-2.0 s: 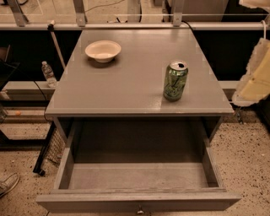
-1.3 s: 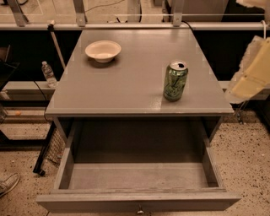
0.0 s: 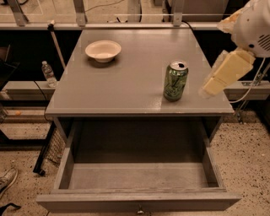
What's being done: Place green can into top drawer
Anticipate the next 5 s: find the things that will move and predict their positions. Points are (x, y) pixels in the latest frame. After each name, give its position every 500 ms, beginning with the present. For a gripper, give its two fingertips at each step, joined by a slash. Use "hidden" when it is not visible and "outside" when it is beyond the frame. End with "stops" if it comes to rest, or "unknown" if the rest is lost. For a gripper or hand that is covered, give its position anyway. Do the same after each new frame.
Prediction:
green soda can: (175, 81) (175, 81) (175, 81) (175, 81) (175, 81) (175, 81) (171, 84) (171, 84) (170, 84) (167, 91) (157, 100)
robot gripper with yellow fingers: (202, 94)/(218, 27) (191, 88)/(213, 37) (181, 88)/(203, 45) (171, 89)/(194, 52) (165, 89)/(188, 54) (165, 87)/(181, 60) (167, 81)/(175, 69) (166, 81)/(174, 69) (166, 81)/(174, 69) (162, 89)/(170, 73) (154, 101)/(161, 79)

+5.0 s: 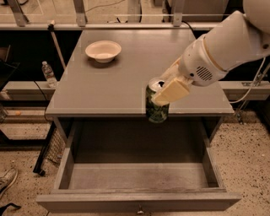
green soda can: (157, 100) (151, 118) (150, 137) (151, 141) (152, 150) (151, 153) (147, 159) (145, 161) stops
robot gripper with yellow fingers: (154, 101)/(161, 79) (148, 121)/(154, 96) (146, 142)/(151, 118) (146, 145)/(153, 122) (147, 154)/(155, 132) (146, 156)/(155, 136) (143, 161)/(153, 141) (142, 163)/(151, 144) stops

